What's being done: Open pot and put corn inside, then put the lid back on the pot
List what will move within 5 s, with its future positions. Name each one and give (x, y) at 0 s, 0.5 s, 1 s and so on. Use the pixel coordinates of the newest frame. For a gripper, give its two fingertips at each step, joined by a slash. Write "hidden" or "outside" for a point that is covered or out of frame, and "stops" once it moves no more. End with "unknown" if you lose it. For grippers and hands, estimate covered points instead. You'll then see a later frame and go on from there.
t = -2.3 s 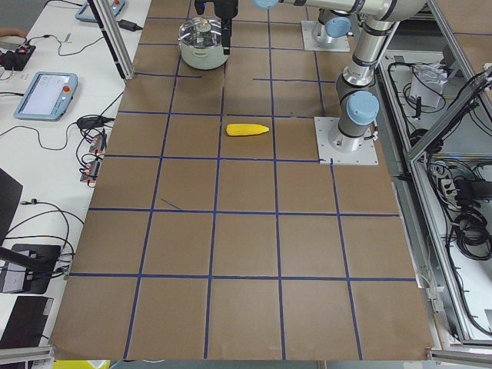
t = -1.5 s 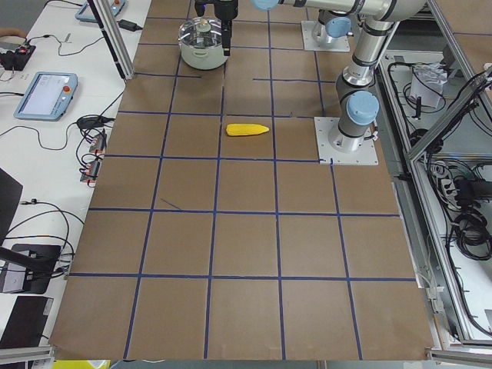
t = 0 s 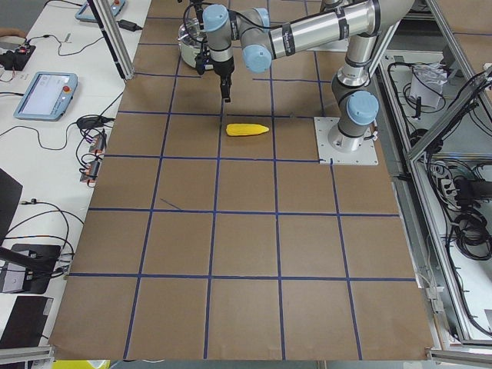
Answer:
yellow corn cob: (247, 129) (247, 129) (247, 129) (247, 129) (238, 112) (227, 88) (218, 62) (209, 37) (207, 37) (205, 41) (205, 41)
glass pot lid: (203, 32) (203, 32) (207, 24) (214, 11) hidden hidden hidden hidden hidden hidden hidden
right gripper: (228, 102)/(227, 96) (237, 122)/(236, 116) (241, 131)/(240, 124) (242, 134)/(241, 126) (234, 116)/(233, 109) (222, 91)/(221, 84) (213, 65)/(212, 59) (204, 40)/(204, 34) (200, 36)/(200, 31) (196, 38)/(197, 32) (193, 41)/(194, 35)

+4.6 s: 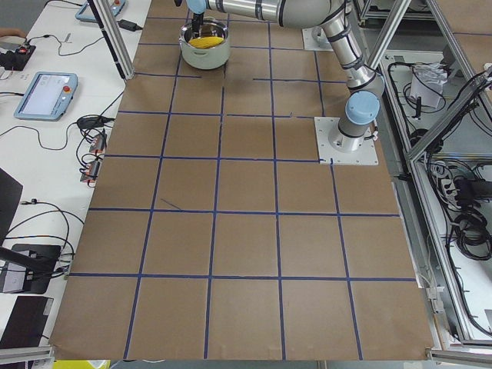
glass pot lid: hidden hidden hidden (206, 10) (205, 16) (204, 24) (203, 31) stops
right gripper: (196, 38)/(197, 32) (193, 41)/(193, 35) (206, 52)/(207, 46) (222, 64)/(222, 59) (226, 68)/(226, 62) stops
left gripper: outside outside outside (207, 8)/(207, 4) (206, 13)/(206, 9) (205, 22)/(205, 17) (204, 29)/(204, 24) (204, 29)/(204, 24) (204, 29)/(204, 24) (204, 27)/(204, 22) (206, 22)/(206, 17)

